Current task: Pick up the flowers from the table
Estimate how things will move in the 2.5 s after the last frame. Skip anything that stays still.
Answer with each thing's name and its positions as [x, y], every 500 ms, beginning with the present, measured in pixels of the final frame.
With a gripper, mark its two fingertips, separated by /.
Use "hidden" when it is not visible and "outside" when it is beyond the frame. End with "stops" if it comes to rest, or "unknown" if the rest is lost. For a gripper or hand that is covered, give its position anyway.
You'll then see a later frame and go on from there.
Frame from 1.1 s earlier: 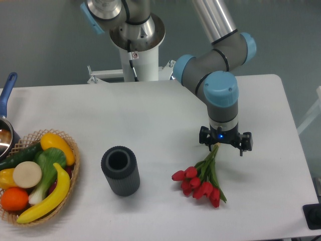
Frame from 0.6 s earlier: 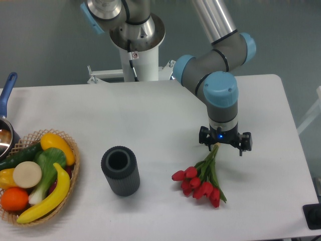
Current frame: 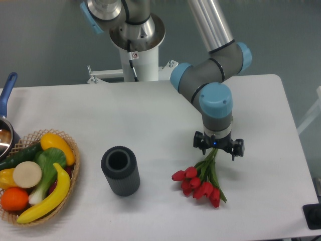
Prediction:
bunch of red tulips: [206, 175] [206, 175] [207, 174] [210, 174] [214, 170] [226, 165]
gripper: [232, 157]/[206, 152] [228, 160]/[202, 154] [226, 170]/[200, 162] [217, 167]/[208, 164] [220, 158]/[220, 158] [229, 151]/[229, 151]

